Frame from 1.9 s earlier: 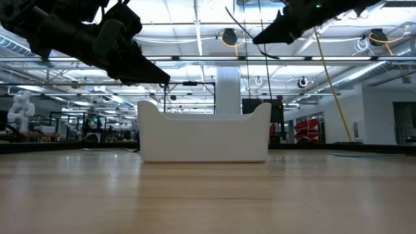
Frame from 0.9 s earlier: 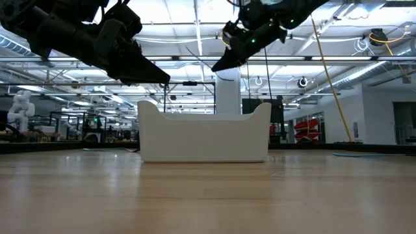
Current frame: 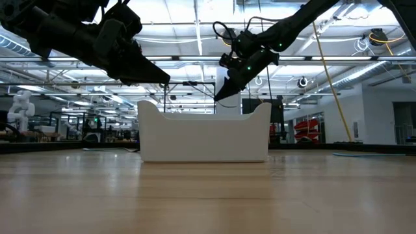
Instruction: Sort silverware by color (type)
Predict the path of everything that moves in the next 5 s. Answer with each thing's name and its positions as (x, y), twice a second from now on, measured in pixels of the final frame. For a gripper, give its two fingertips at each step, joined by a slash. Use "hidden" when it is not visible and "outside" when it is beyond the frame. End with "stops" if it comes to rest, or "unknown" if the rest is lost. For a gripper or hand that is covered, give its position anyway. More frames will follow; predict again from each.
slim gray utensil: (211, 97) (209, 112) hidden hidden hidden hidden hidden hidden hidden hidden hidden
white plastic bin: (204, 135) (204, 135) (204, 135) (204, 135) (204, 135) (202, 135) (190, 135) (177, 135) stops
robot's left gripper: (170, 79)/(170, 78) (170, 79)/(170, 78) (170, 80)/(170, 79) (170, 80)/(170, 79) (169, 82)/(169, 81) (160, 100)/(160, 100) (151, 110)/(152, 111) (151, 93)/(153, 93) (145, 87)/(147, 87) (120, 94)/(121, 94) (110, 119)/(110, 120)
robot's right gripper: (218, 98)/(218, 98) (219, 114)/(219, 114) (221, 124)/(222, 124) (223, 125)/(224, 124) (216, 101)/(217, 101) (206, 85)/(208, 86) (187, 65)/(188, 66) (193, 73)/(194, 74) (217, 83)/(216, 83) (262, 71)/(259, 72) (265, 72)/(263, 74)

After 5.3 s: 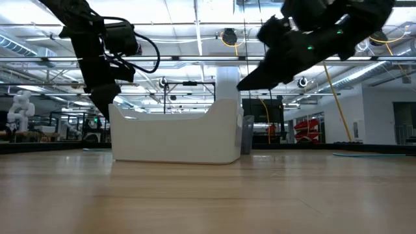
white plastic bin: (177, 135) (179, 135) (185, 135) (192, 135) (192, 135) (192, 135) (190, 135) stops
robot's left gripper: (112, 120)/(113, 121) (110, 124)/(111, 125) (108, 139)/(108, 140) (109, 140)/(109, 141) (109, 140)/(109, 141) (110, 140)/(110, 141) (107, 140)/(108, 142) (106, 140)/(108, 142) (111, 139)/(111, 142) (120, 138)/(119, 140) (120, 138)/(119, 141)
robot's right gripper: (241, 86)/(240, 88) (224, 109)/(223, 110) (235, 114)/(233, 115) (246, 107)/(243, 107) (252, 70)/(246, 75) (248, 78)/(243, 82) (243, 110)/(240, 110) (261, 124)/(257, 124) (234, 107)/(232, 108) (246, 125)/(244, 125) (293, 120)/(287, 120)

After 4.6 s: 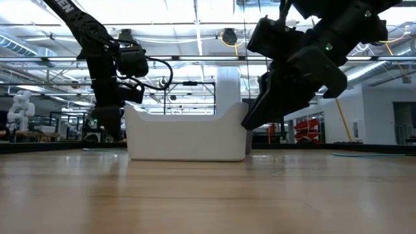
blue-gray fork: (112, 150) (112, 150) (112, 150) (111, 150) (107, 150) (106, 147) (110, 131) (122, 106) (138, 79) (155, 51) (172, 53)
robot's left gripper: (120, 138)/(119, 140) (121, 138)/(119, 141) (127, 136)/(122, 142) (123, 151)/(117, 158) (117, 157)/(116, 158) (120, 152)/(120, 152) (122, 137)/(122, 137) (137, 93)/(137, 93) (138, 74)/(138, 73) (170, 48)/(170, 48) (184, 49)/(184, 49)
robot's right gripper: (248, 126)/(247, 125) (313, 124)/(305, 123) (350, 124)/(337, 123) (348, 123)/(334, 121) (343, 118)/(329, 116) (340, 115)/(326, 114) (338, 113)/(325, 112) (320, 109)/(309, 107) (282, 88)/(275, 85) (292, 101)/(283, 97) (317, 134)/(306, 128)

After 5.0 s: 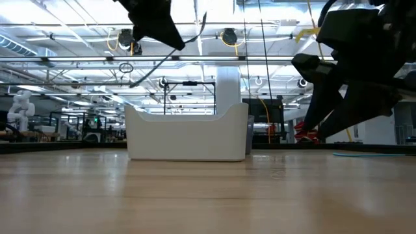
blue-gray fork: (172, 53) (194, 40) (205, 33) (209, 32) (207, 26) (206, 30) (205, 35) (205, 35) (204, 35) (203, 35) (209, 31)
robot's left gripper: (184, 49)/(184, 49) (205, 37)/(205, 36) (220, 32)/(220, 32) (221, 34)/(221, 34) (220, 19)/(220, 19) (216, 29)/(216, 29) (218, 36)/(218, 36) (218, 37)/(218, 36) (218, 36)/(218, 36) (217, 36)/(217, 36) (221, 34)/(221, 34)
robot's right gripper: (317, 134)/(306, 128) (324, 87)/(312, 84) outside outside outside outside outside (267, 13)/outside (265, 10)/outside (262, 15)/(256, 8) (263, 18)/(262, 17)

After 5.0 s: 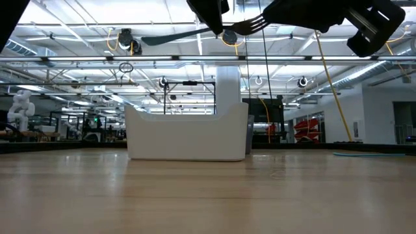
blue-gray fork: (209, 31) (216, 30) (225, 43) (231, 52) (230, 56) (230, 60) (225, 78) (219, 97) (216, 115) hidden hidden
robot's left gripper: (221, 34)/(221, 34) (229, 40)/(227, 35) outside (202, 24)/(199, 18) (176, 15)/(173, 10) (169, 34)/(168, 30) (161, 57)/(161, 55) (159, 80)/(159, 77) (158, 87)/(158, 85) stops
robot's right gripper: (263, 18)/(262, 17) (261, 21)/(261, 21) (270, 29)/(270, 29) (279, 37)/(279, 37) (270, 54)/(270, 54) (265, 51)/(265, 51) (241, 59)/(241, 59) (237, 80)/(237, 80) (240, 99)/(240, 99) (238, 106)/(237, 106) (236, 105)/(236, 105)

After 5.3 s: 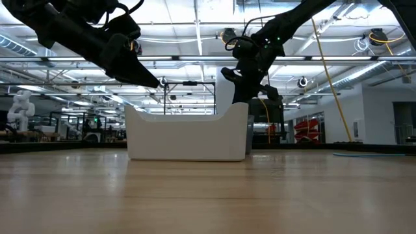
robot's left gripper: (159, 85)/(160, 84) (159, 85)/(160, 84) (160, 85)/(160, 83) (159, 86)/(160, 83) (159, 86)/(160, 83) (159, 85)/(161, 82) (158, 83)/(159, 77) (159, 86)/(159, 81) (155, 81)/(152, 74) stops
robot's right gripper: (235, 105)/(235, 105) (235, 105)/(235, 105) (237, 118)/(236, 118) (241, 117)/(235, 114) (246, 82)/(243, 79) (273, 60)/(273, 63) (325, 82)/(324, 83) (377, 111)/(376, 110) (403, 124)/(405, 121) (410, 149)/(414, 145) (414, 164)/(415, 161)

